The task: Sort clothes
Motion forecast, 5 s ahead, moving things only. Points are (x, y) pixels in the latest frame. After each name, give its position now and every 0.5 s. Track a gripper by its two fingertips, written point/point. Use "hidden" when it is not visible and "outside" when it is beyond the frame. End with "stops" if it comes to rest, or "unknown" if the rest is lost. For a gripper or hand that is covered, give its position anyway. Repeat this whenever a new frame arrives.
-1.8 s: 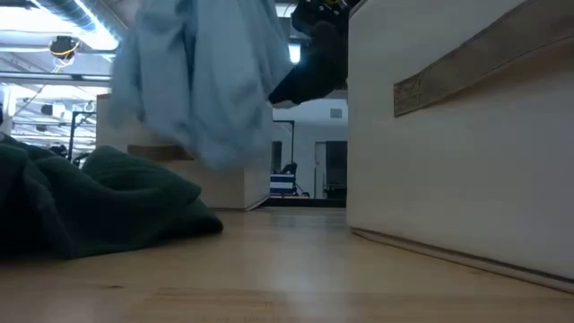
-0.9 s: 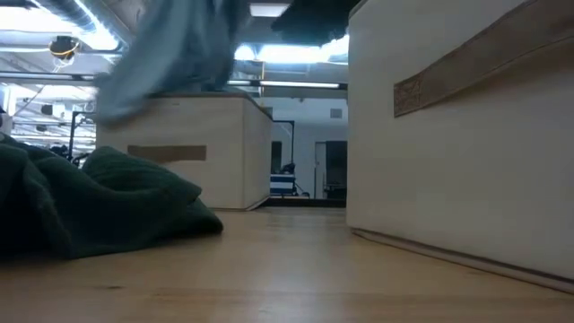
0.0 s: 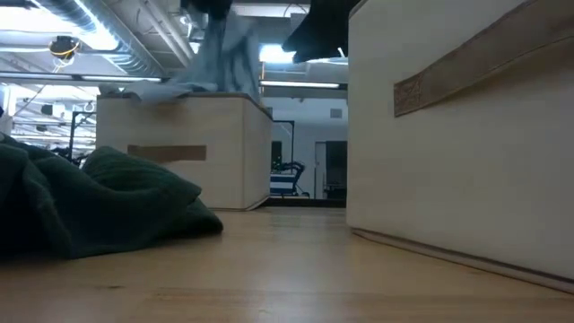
light blue garment: (208, 72) (179, 108) (182, 117) stops
dark green garment: (91, 201) (91, 201) (91, 201) (91, 201) (91, 201) (91, 201) (91, 201) (91, 202) (93, 206) (96, 212) (95, 211)
left gripper: (215, 20)/(222, 20) (167, 86)/(199, 84) (199, 103)/(220, 100) (201, 107)/(221, 104) (178, 67)/(211, 66) (140, 45)/(180, 43) (76, 100)/(104, 97) (13, 155)/(29, 151) (0, 193)/(21, 187) (6, 206)/(17, 202) (10, 198)/(19, 195)
right gripper: (283, 48)/(293, 61) (286, 61)/(295, 71) (286, 62)/(296, 72) (287, 63)/(296, 74) (288, 66)/(297, 77) (290, 70)/(298, 81) (292, 73)/(300, 85) (294, 76)/(303, 88) (291, 101)/(301, 110) (290, 107)/(300, 115) (290, 107)/(300, 115)

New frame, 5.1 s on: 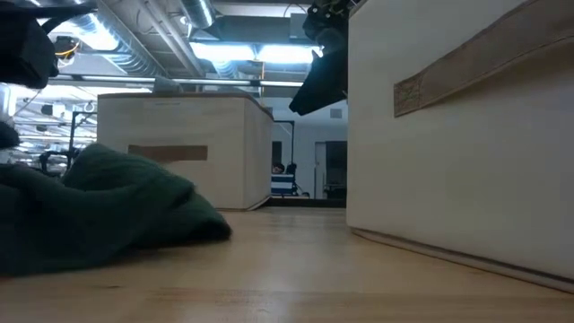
dark green garment: (94, 211) (117, 128) (145, 71) (168, 42) (190, 57) (194, 94) (186, 119) (184, 120) (181, 116) stops
left gripper: (11, 196)/(20, 192) (83, 69)/(92, 66) outside outside (196, 29)/(205, 27) (185, 69)/(196, 67) (173, 121)/(189, 119) (179, 123)/(198, 121) (191, 86)/(217, 79) (161, 52)/(206, 29) (142, 87)/(182, 50)
right gripper: (290, 107)/(300, 115) (288, 111)/(299, 119) (284, 109)/(291, 115) (276, 98)/(280, 103) (275, 91)/(278, 96) (276, 90)/(279, 95) (277, 91)/(280, 97) (278, 94)/(282, 99) (285, 83)/(289, 88) (309, 38)/(317, 44) outside

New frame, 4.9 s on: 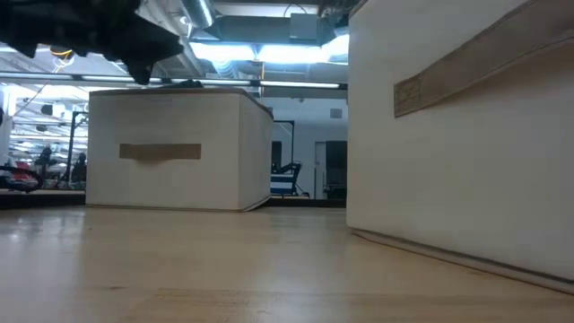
cream fabric bin with brown handle: (465, 135) (465, 135) (465, 135) (466, 135) (480, 135) (489, 134) stops
left gripper: (143, 84)/(184, 48) (137, 97)/(174, 56) (130, 109)/(163, 63) (130, 109)/(163, 63) (128, 113)/(165, 72) (128, 113)/(165, 72) (125, 120)/(162, 86) (121, 117)/(156, 83) (118, 109)/(153, 77) stops

